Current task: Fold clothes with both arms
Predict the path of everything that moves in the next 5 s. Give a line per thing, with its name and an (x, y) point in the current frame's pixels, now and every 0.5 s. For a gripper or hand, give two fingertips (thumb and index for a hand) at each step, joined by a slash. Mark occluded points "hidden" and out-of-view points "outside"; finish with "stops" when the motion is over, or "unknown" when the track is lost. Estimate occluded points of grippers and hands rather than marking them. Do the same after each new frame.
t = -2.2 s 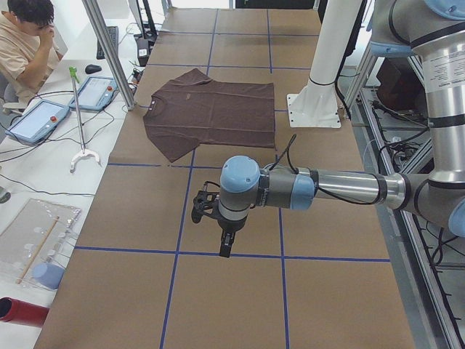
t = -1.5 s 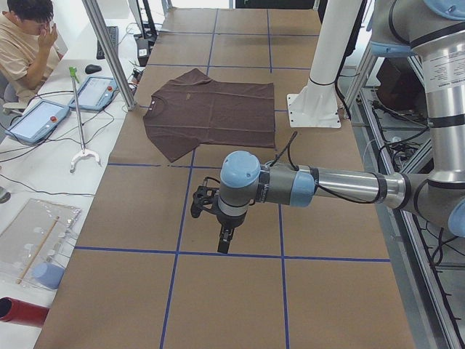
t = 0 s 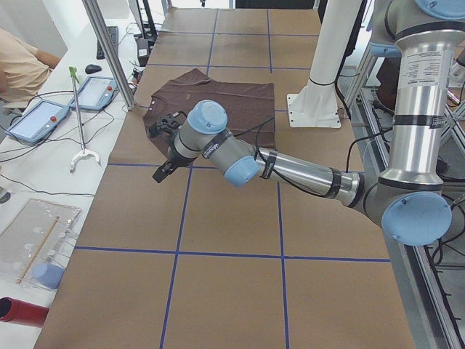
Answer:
robot's right gripper: (203, 9)/(202, 5) (189, 40)/(191, 36) (188, 59)/(191, 57) (192, 69)/(194, 65) (193, 71)/(195, 67) (194, 72)/(195, 68) (195, 71)/(195, 70) (190, 70)/(190, 70) (187, 75)/(187, 74) (187, 80)/(187, 79) (185, 82)/(187, 79)

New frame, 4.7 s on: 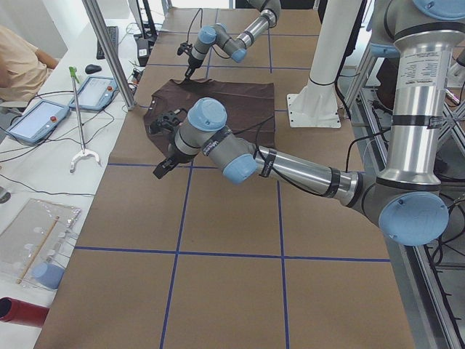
person's hand: outside outside outside outside outside (7, 125)/(10, 131) (8, 125)/(10, 130) (8, 124)/(10, 129) (8, 123)/(10, 128) (11, 117)/(13, 122) (20, 103)/(23, 109)
robot's left gripper: (160, 175)/(179, 159) (158, 173)/(178, 158) (167, 154)/(182, 139) (169, 144)/(176, 131) (168, 152)/(170, 144) (166, 158)/(168, 151) (168, 161)/(170, 154) (170, 161)/(171, 155) (170, 158)/(171, 157) (170, 146)/(170, 146) (176, 124)/(176, 124)
robot's right gripper: (187, 81)/(187, 81) (182, 80)/(186, 75) (179, 56)/(182, 48) (189, 32)/(188, 25) (198, 23)/(197, 17) stops

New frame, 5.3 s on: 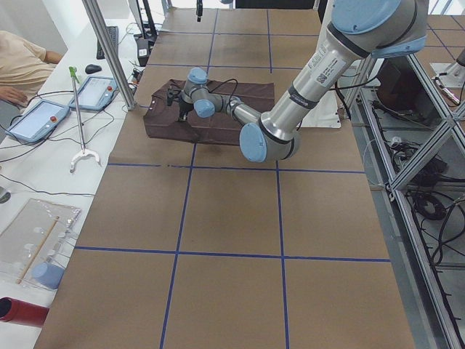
person's hand: (25, 97)/(28, 102) (27, 96)/(31, 99) (29, 95)/(34, 96) (30, 95)/(36, 95) (28, 98)/(33, 100) (26, 101)/(30, 104) (26, 100)/(31, 103) (28, 98)/(33, 99) stops
robot's left gripper: (180, 122)/(180, 121) (180, 126)/(183, 118) (188, 127)/(193, 114) (203, 129)/(209, 114) (237, 140)/(240, 125) (262, 146)/(261, 136) (266, 149)/(265, 140) (267, 148)/(266, 140) (268, 148)/(267, 140) (270, 146)/(269, 142) (270, 143)/(270, 143)
robot's right gripper: (199, 23)/(198, 16) (198, 24)/(198, 18) (207, 40)/(209, 34) (235, 59)/(239, 54) (261, 68)/(264, 63) (265, 67)/(268, 62) stops

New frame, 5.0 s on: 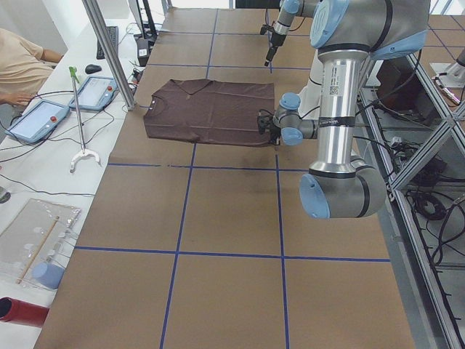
dark brown T-shirt: (211, 113) (211, 112) (211, 112) (211, 111) (211, 111) (212, 111) (218, 110) (224, 108) (226, 109) (216, 113) (211, 113)
person's hand: (28, 97)/(33, 96) (27, 98)/(32, 99) (26, 100)/(30, 102) stops
robot's left gripper: (270, 143)/(270, 143) (270, 138)/(270, 137) (270, 134)/(270, 134) (271, 133)/(271, 132) (271, 133)/(271, 132) (271, 133)/(271, 132) (271, 132)/(271, 131) (283, 105)/(283, 105) (278, 93)/(278, 93) (237, 101)/(237, 101) (209, 114)/(209, 114)
robot's right gripper: (266, 67)/(269, 62) (266, 75)/(270, 71) (266, 82)/(270, 78) (267, 85)/(271, 80) (269, 86)/(272, 81) (270, 85)/(271, 84) (270, 84)/(270, 83) (277, 60)/(277, 60) (274, 52)/(274, 52) (244, 53)/(244, 53) (217, 60)/(218, 59)

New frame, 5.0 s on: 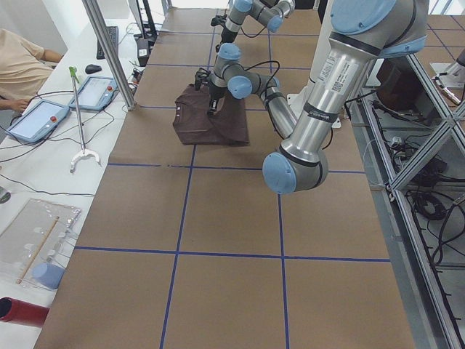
dark brown T-shirt: (211, 113) (210, 114) (209, 114) (208, 114) (208, 114) (208, 114) (208, 114) (208, 114) (207, 115) (201, 120) (194, 127)
robot's left gripper: (209, 114)/(209, 113) (195, 127)/(195, 127) (188, 137)/(188, 136) (188, 140)/(190, 134) (213, 139)/(218, 126) (236, 143)/(238, 131) (239, 143)/(240, 136) (239, 143)/(240, 138) (238, 142)/(238, 141) (219, 150)/(219, 150) (172, 160)/(172, 160)
robot's right gripper: (218, 59)/(218, 59) (204, 68)/(204, 68) (200, 75)/(201, 74) (198, 75)/(201, 72) (198, 70)/(204, 64) stops

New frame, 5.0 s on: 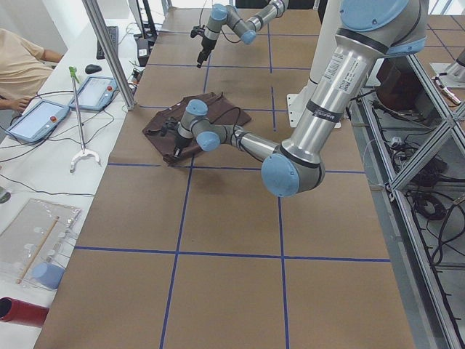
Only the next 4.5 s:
dark brown T-shirt: (195, 127) (186, 131) (184, 133) (181, 134) (181, 135) (181, 135) (181, 135) (181, 135) (182, 133) (185, 131)
robot's left gripper: (174, 160)/(174, 160) (143, 161)/(144, 161) (140, 160)/(147, 152) (143, 160)/(154, 148) stops
robot's right gripper: (199, 68)/(205, 61) (199, 69)/(205, 63) (198, 80)/(205, 74) (197, 95)/(203, 90) (201, 103)/(205, 99) (204, 106)/(208, 101) (205, 106)/(208, 102) (207, 104)/(207, 104) (206, 105)/(208, 102) (206, 106)/(210, 100)

